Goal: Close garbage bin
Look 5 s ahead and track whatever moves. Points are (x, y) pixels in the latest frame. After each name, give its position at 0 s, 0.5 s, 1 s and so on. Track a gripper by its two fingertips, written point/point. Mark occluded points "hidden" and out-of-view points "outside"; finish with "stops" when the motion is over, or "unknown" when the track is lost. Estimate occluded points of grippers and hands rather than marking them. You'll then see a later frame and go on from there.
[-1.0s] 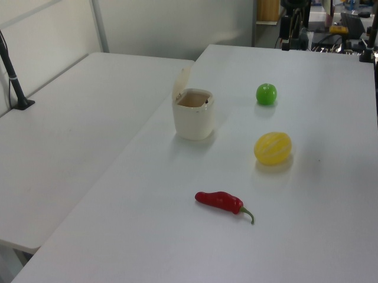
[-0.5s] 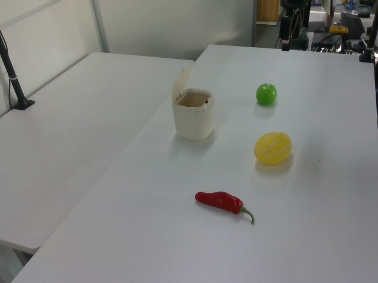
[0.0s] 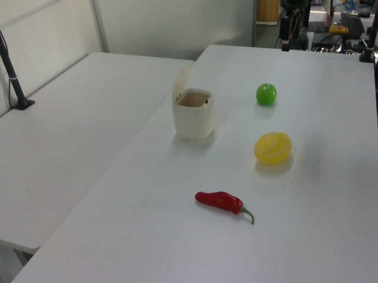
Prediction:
white bin lid: (181, 83) (181, 83) (181, 83) (181, 83) (181, 83) (181, 83) (181, 83) (181, 83) (181, 83) (184, 84) (188, 87)
gripper: (294, 39)/(285, 51) (292, 45)/(287, 52) (290, 49)/(290, 49) (278, 49)/(278, 49) (246, 39)/(246, 39) (211, 38)/(211, 38) (188, 50)/(188, 51) (181, 56)/(181, 56) (179, 63)/(179, 63) (182, 68)/(182, 68) (194, 78)/(194, 78)

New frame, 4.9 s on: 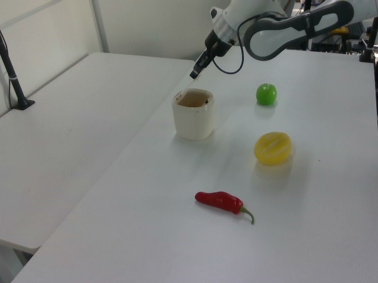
white bin lid: (187, 87) (190, 92) (192, 95) (192, 97) stops
gripper: (192, 76)/(192, 77) (198, 86)/(198, 86) (198, 90)/(198, 91) (199, 95)/(199, 95) (200, 99)/(200, 99) (200, 99)/(200, 99) (200, 99)/(200, 99) (200, 98)/(200, 98) (220, 75)/(220, 75) (271, 55)/(271, 55) (292, 52)/(290, 56)

